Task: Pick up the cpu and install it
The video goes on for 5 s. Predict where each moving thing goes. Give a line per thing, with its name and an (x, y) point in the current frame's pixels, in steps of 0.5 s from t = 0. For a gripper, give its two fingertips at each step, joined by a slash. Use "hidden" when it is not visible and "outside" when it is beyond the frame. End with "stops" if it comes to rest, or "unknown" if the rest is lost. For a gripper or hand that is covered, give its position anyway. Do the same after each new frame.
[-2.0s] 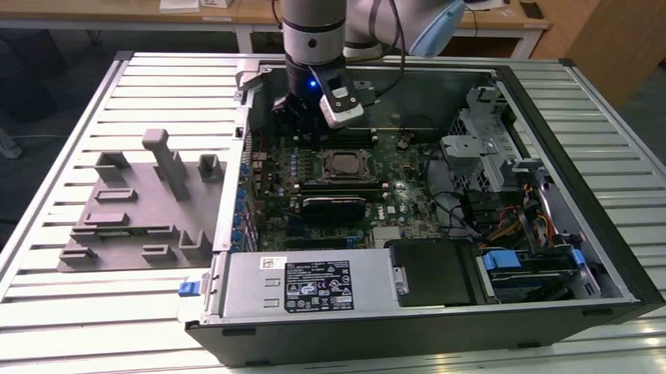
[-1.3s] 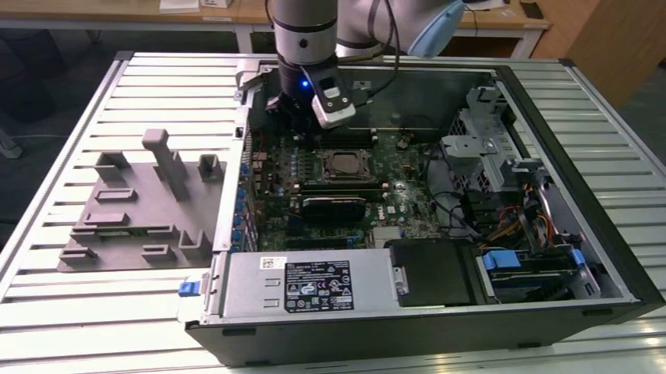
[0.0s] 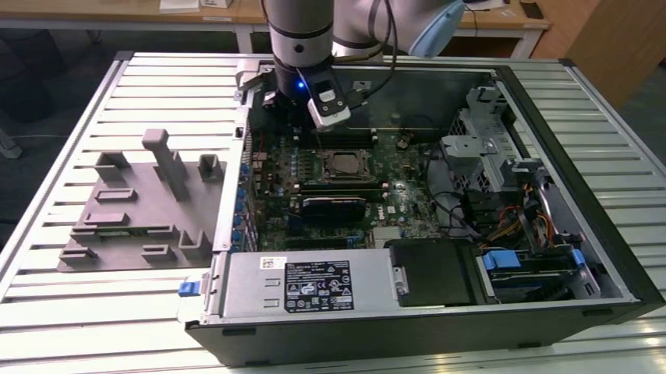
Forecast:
gripper: (308, 139)/(308, 139) (307, 136)/(306, 136) (306, 133)/(306, 133) (306, 131)/(306, 131) (306, 129)/(306, 129) (306, 128)/(306, 128) (306, 128)/(306, 127) (309, 128)/(308, 127) (312, 127)/(311, 127) (315, 127)/(314, 127) (318, 127)/(318, 127)

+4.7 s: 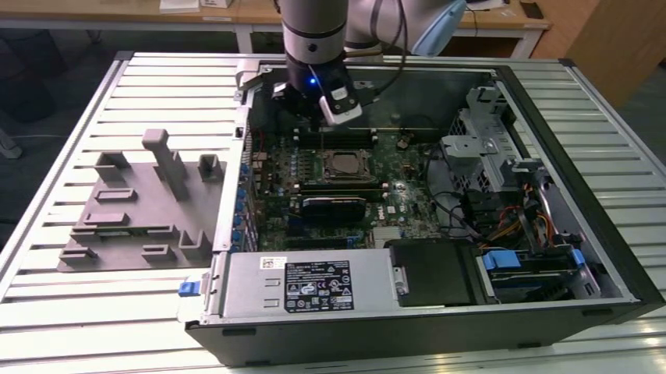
metal CPU socket lever: (322, 140) (326, 141) (331, 142) (336, 143) stops
gripper: (316, 127)/(316, 127) (320, 127)/(320, 127) (326, 127)/(326, 127) (330, 127)/(330, 127) (335, 127)/(334, 127) (336, 127)/(336, 127) stops

